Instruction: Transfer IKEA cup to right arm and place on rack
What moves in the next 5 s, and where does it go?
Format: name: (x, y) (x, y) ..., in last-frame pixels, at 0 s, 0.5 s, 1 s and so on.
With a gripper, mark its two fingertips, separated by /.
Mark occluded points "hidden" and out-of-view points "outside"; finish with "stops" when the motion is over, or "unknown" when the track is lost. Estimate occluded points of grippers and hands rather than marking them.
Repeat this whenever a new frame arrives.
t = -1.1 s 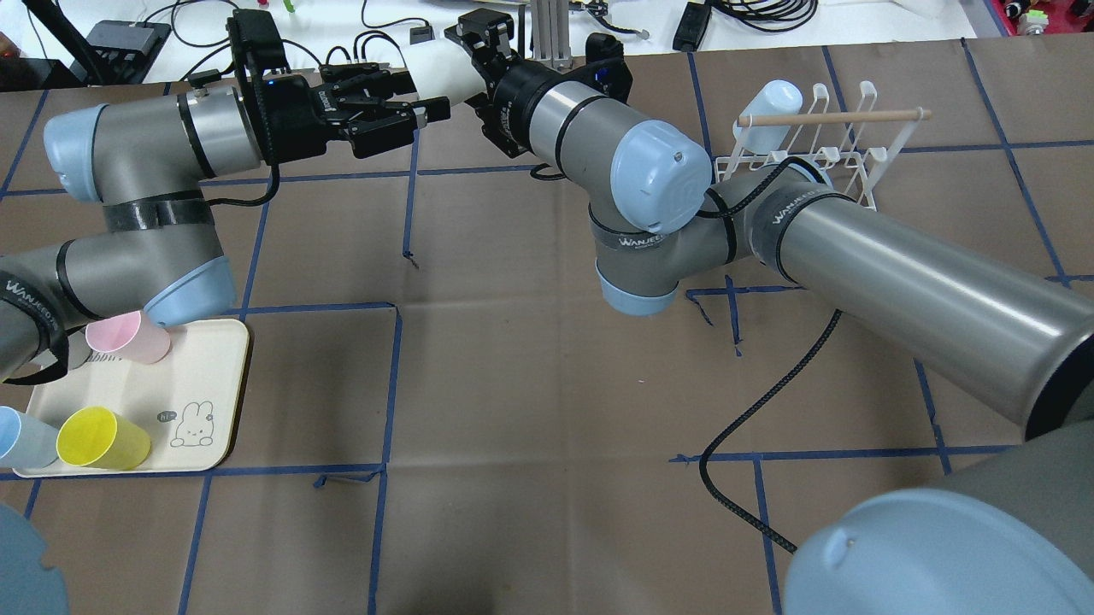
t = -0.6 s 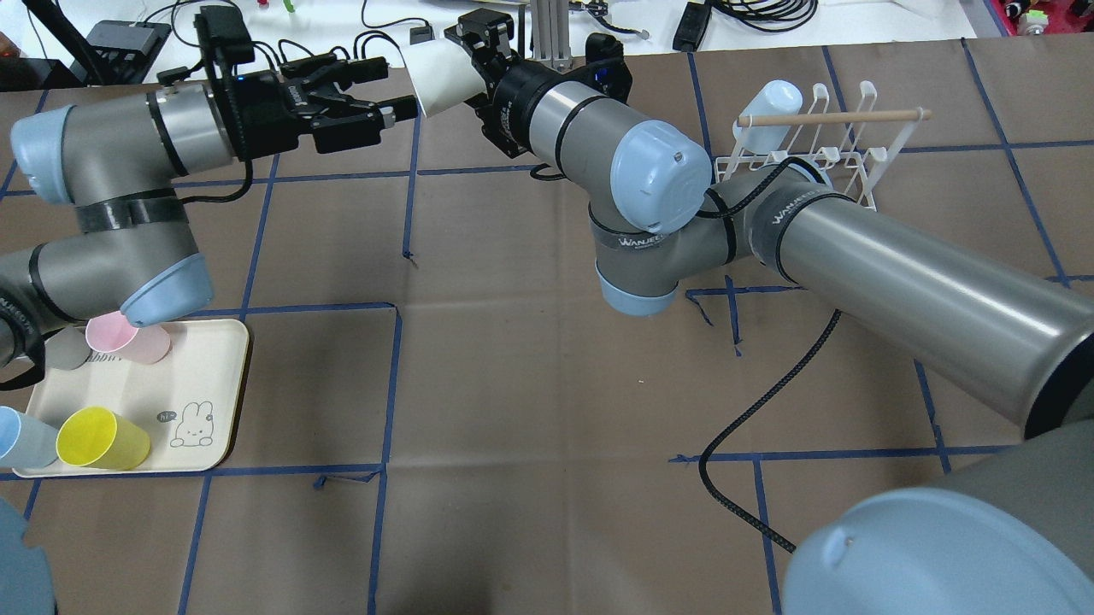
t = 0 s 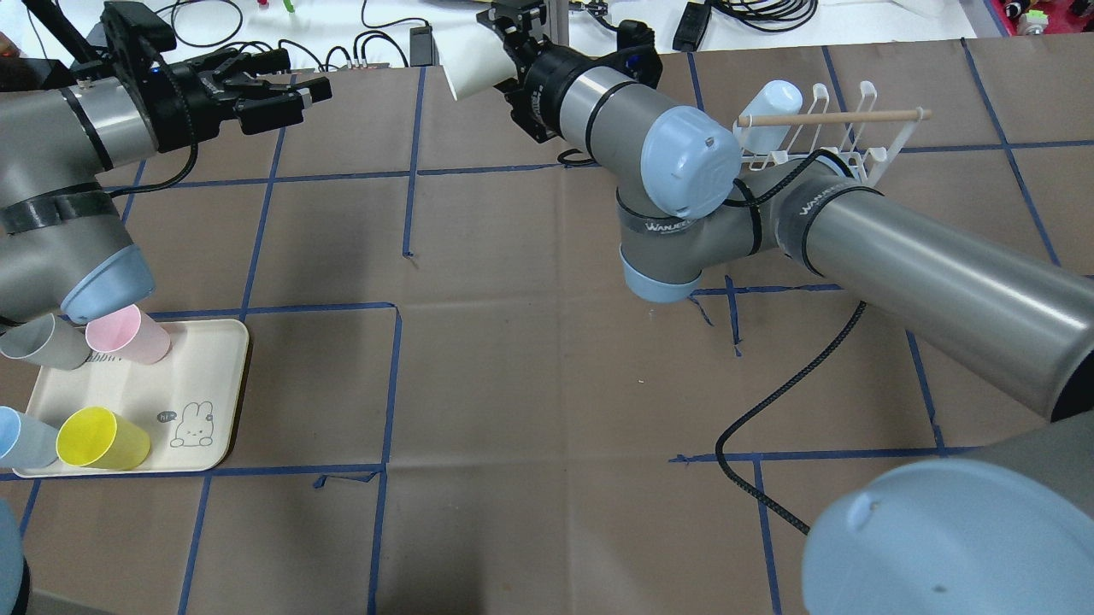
white cup: (473, 60) (593, 13) (692, 5) (784, 11) (829, 21) (874, 30) (886, 46) (876, 64) (854, 103) stops
robot's left gripper: (288, 57)/(326, 85) (275, 50)/(328, 64) (287, 101)/(350, 109) (276, 185)/(347, 184) (240, 196)/(322, 190) (246, 184)/(330, 182) (250, 183)/(333, 181) (251, 179)/(334, 177) stops
robot's right gripper: (484, 20)/(494, 76) outside/(609, 13) outside outside outside outside (867, 23)/(911, 19) (857, 46)/(899, 42) (847, 66)/(893, 64) (853, 50)/(912, 47) (868, 18)/(936, 16)

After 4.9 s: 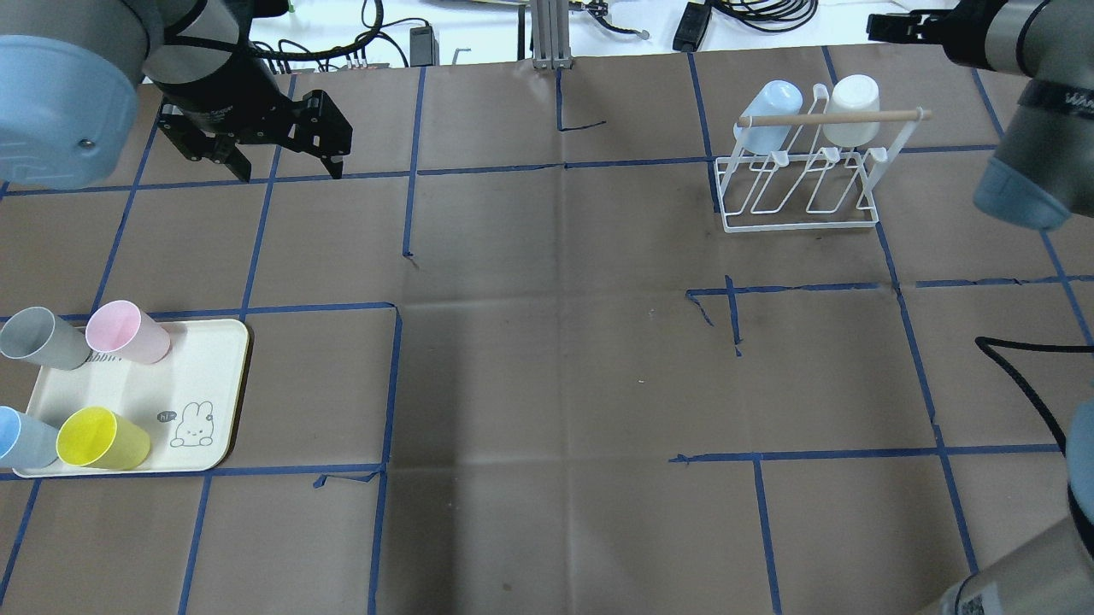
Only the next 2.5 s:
robot's right gripper: (871, 20)/(936, 18) (824, 77)/(894, 83) (743, 180)/(819, 179) (716, 233)/(800, 222) (727, 237)/(816, 225) (727, 237)/(817, 225)

